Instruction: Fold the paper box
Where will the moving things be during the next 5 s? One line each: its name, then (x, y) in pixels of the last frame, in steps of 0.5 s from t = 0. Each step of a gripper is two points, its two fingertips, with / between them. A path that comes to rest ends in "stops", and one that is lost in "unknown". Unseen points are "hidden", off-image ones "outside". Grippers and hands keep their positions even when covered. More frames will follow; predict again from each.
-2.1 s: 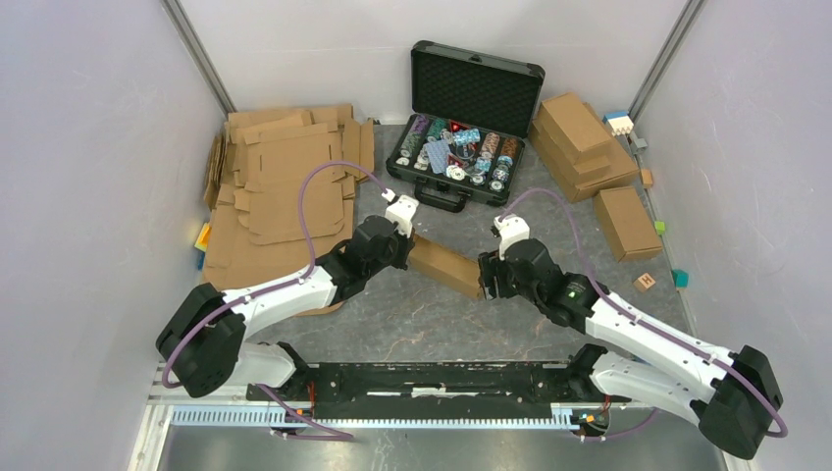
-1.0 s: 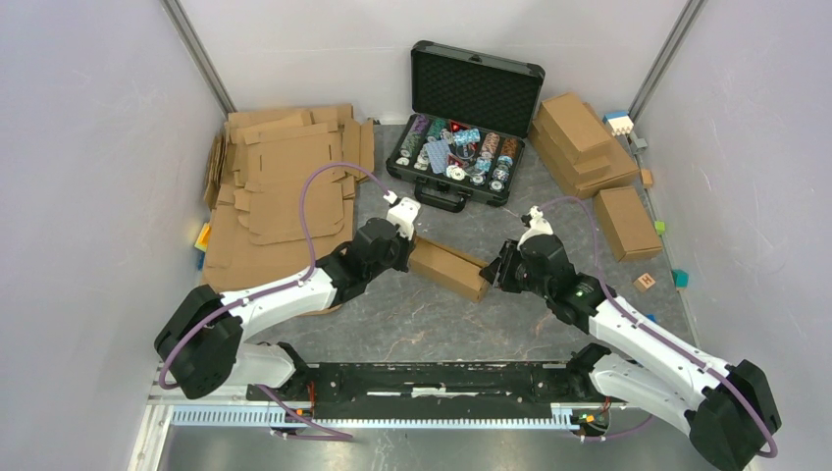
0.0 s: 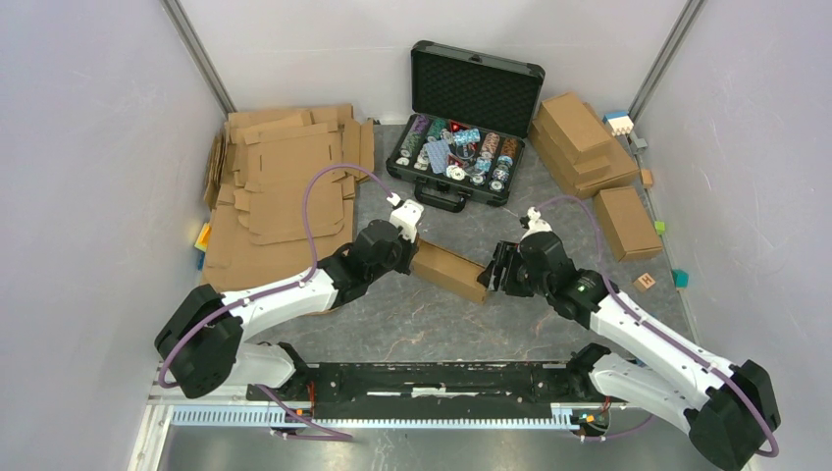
robot's left gripper: (417, 247)/(417, 247) (417, 247)/(417, 247) (418, 248)/(418, 248) (418, 248)/(418, 248) (419, 248)/(419, 248) (419, 248)/(419, 248) (417, 249)/(422, 252) (410, 244)/(430, 255) (413, 231)/(429, 237) (411, 246)/(421, 250) (413, 246)/(422, 250)
robot's right gripper: (480, 277)/(501, 280) (473, 263)/(504, 258) (477, 256)/(491, 249) (480, 271)/(484, 268) (472, 280)/(493, 265) (470, 270)/(479, 262) (470, 279)/(477, 273) (472, 276)/(479, 270) (472, 277)/(479, 270) (468, 286)/(488, 268) (475, 271)/(475, 270)

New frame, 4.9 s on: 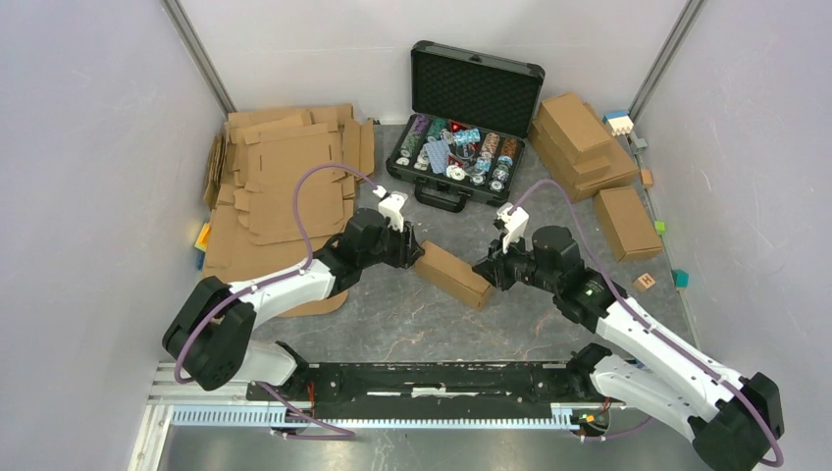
brown cardboard box: (454, 275) (454, 275) (453, 274) (452, 273) (455, 273) (471, 235) (544, 144) (591, 92) (586, 91) (578, 101) (578, 105)
robot's left gripper: (412, 246)/(422, 250) (412, 246)/(423, 250) (402, 243)/(418, 250) (403, 249)/(416, 254) (397, 255)/(412, 261) (394, 252)/(410, 259) (396, 251)/(411, 257) (399, 251)/(413, 258) (401, 254)/(415, 261) stops
robot's right gripper: (474, 266)/(475, 265) (480, 285)/(480, 285) (478, 276)/(487, 268) (466, 286)/(488, 260) (464, 286)/(483, 261) (476, 262)/(489, 248) (548, 159)/(568, 150) (583, 116)/(597, 106) (576, 104)/(589, 92) (569, 130)/(589, 107) (560, 130)/(585, 106)

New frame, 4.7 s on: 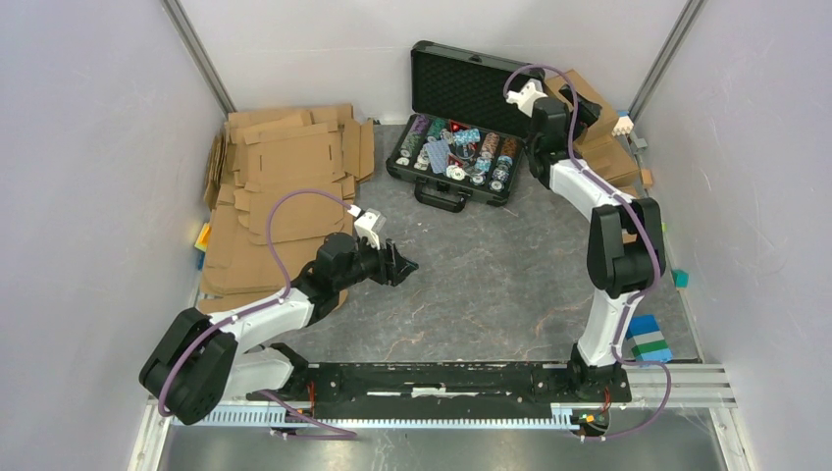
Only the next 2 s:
robot's left gripper: (402, 258)/(417, 265) (400, 257)/(420, 266) (386, 245)/(412, 254) (324, 236)/(358, 234) (290, 230)/(324, 223)
robot's right gripper: (575, 128)/(600, 105) (541, 139)/(574, 118) (539, 229)/(577, 220) (558, 241)/(597, 242) (559, 229)/(598, 231)

